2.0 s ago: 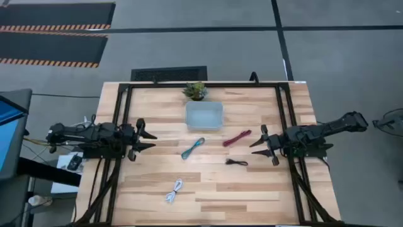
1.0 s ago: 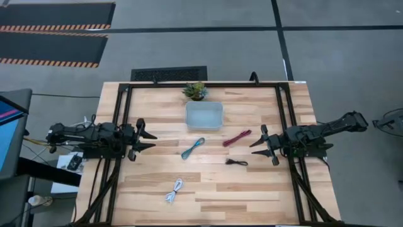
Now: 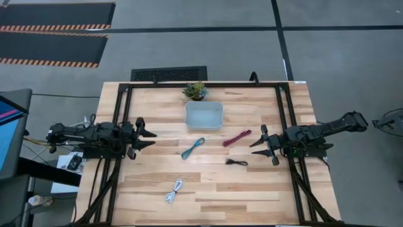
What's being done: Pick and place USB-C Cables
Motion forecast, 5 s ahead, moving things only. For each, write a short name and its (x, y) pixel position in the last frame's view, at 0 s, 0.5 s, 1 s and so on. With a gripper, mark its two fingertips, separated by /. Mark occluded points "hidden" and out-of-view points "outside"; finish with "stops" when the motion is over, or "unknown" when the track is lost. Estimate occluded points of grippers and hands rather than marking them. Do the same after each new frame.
maroon coiled cable: (237, 138) (237, 138) (237, 138) (237, 138) (237, 138) (237, 138) (237, 138) (237, 138) (237, 137) (228, 129) (218, 110)
robot's left gripper: (157, 136)/(156, 141) (153, 118)/(154, 121) (150, 113)/(151, 114) (150, 109)/(149, 113) (170, 108)/(174, 115) (162, 115)/(166, 123) (162, 116)/(166, 124) (162, 116)/(166, 123) (162, 116)/(166, 123) (163, 115)/(167, 122) (175, 109)/(178, 118)
robot's right gripper: (251, 154)/(249, 147) (251, 153)/(249, 147) (251, 149)/(249, 144) (264, 127)/(260, 122) (250, 119)/(251, 115) (243, 134)/(246, 129) (245, 141)/(245, 130) (243, 140)/(241, 130) (244, 140)/(244, 137) (232, 133)/(232, 132) (217, 117)/(217, 117)

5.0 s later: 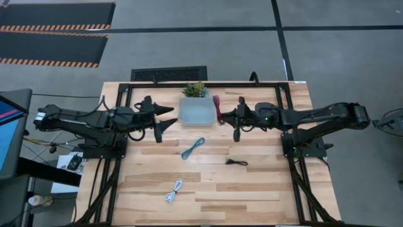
maroon coiled cable: (218, 110) (207, 110) (206, 114) (206, 114) (206, 115) (206, 115) (205, 118) (206, 117) (203, 113) stops
robot's left gripper: (175, 109)/(178, 118) (193, 109)/(195, 119) (201, 107)/(202, 116) (203, 112)/(202, 121) (203, 112)/(202, 121) (207, 113)/(206, 122) (210, 113)/(210, 123) (210, 117)/(210, 118) (207, 114)/(207, 114) stops
robot's right gripper: (217, 117)/(217, 117) (205, 118)/(205, 118) (204, 122)/(204, 122) (204, 123)/(204, 123) (204, 123)/(204, 123) (204, 123)/(204, 123) (203, 126)/(204, 126) (204, 125)/(204, 124) (204, 125)/(204, 116) stops

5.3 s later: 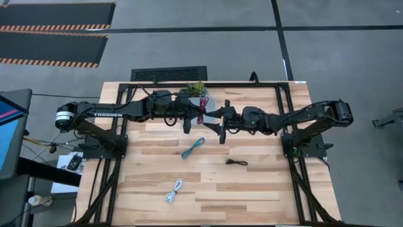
maroon coiled cable: (202, 110) (203, 112) (204, 112) (204, 112) (206, 104) (202, 101) (195, 103) (195, 108) (199, 114) stops
robot's left gripper: (205, 110)/(205, 110) (207, 113)/(207, 113) (208, 111)/(208, 112) (208, 113)/(208, 113) (206, 112)/(206, 116) (180, 106)/(184, 116) (172, 105)/(175, 115) (171, 106)/(175, 116) (170, 107)/(174, 117) (169, 109)/(173, 118) (170, 118)/(174, 127)
robot's right gripper: (203, 124)/(204, 115) (203, 119)/(205, 110) (201, 118)/(202, 109) (201, 118)/(202, 113) (202, 113)/(202, 113) (204, 98)/(204, 98) (197, 106)/(197, 106) (200, 114)/(200, 114) (203, 117)/(203, 115) (202, 119)/(203, 114) (213, 108)/(215, 99)

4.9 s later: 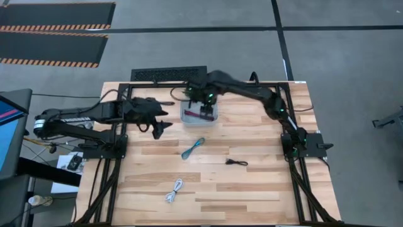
teal coiled cable: (193, 148) (193, 148) (192, 147) (192, 146) (195, 147) (191, 137) (191, 134) (192, 134) (188, 131) stops
robot's left gripper: (168, 115)/(172, 124) (177, 131)/(181, 140) (187, 138)/(192, 147) (186, 143)/(189, 150) (191, 148)/(191, 148) (183, 133)/(183, 133) (191, 138)/(191, 138) (188, 133)/(188, 133) stops
robot's right gripper: (207, 111)/(209, 102) (225, 103)/(228, 93) (229, 112)/(232, 102) (228, 115)/(231, 104) (229, 118)/(233, 107) (237, 132)/(243, 122) (204, 138)/(205, 127) (195, 141)/(197, 126) (190, 133)/(192, 119) (187, 135)/(189, 121) (186, 130)/(187, 125)

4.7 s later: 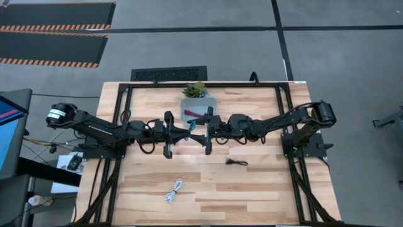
teal coiled cable: (190, 130) (190, 129) (196, 121) (202, 103) (202, 99) (202, 107) (201, 111) stops
robot's left gripper: (190, 133)/(190, 133) (191, 132)/(191, 132) (191, 133)/(191, 140) (183, 139)/(184, 147) (180, 145)/(181, 153) stops
robot's right gripper: (186, 135)/(187, 122) (186, 128)/(187, 127) (189, 123)/(189, 123) (205, 98)/(205, 98) (197, 105)/(198, 105) (200, 112)/(200, 111) (201, 112)/(201, 112) (201, 114)/(202, 113) (200, 115)/(201, 112) (200, 116)/(202, 110) (208, 112)/(210, 104)

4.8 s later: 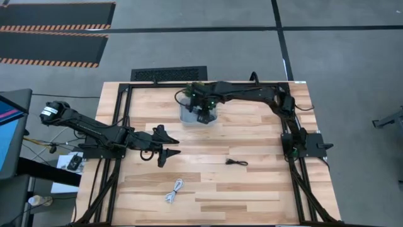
white coiled cable: (174, 190) (174, 190) (174, 190) (174, 190) (174, 190) (174, 190) (173, 189) (172, 186) (176, 182) (183, 180) (180, 178)
robot's left gripper: (179, 143)/(180, 151) (179, 147)/(179, 155) (178, 148)/(179, 156) (168, 169)/(170, 176) (170, 184)/(173, 192) (172, 184)/(176, 193) (170, 184)/(174, 192) (171, 185)/(171, 185) (176, 181)/(176, 181) (185, 178)/(186, 178) (184, 180)/(184, 181)
robot's right gripper: (201, 114)/(203, 106) (226, 117)/(229, 108) (245, 151)/(249, 141) (243, 167)/(246, 158) (237, 167)/(241, 158) (232, 172)/(236, 163) (231, 174)/(234, 165) (228, 171)/(232, 162) (216, 171)/(220, 162) (214, 178)/(217, 168) (212, 191)/(214, 180)

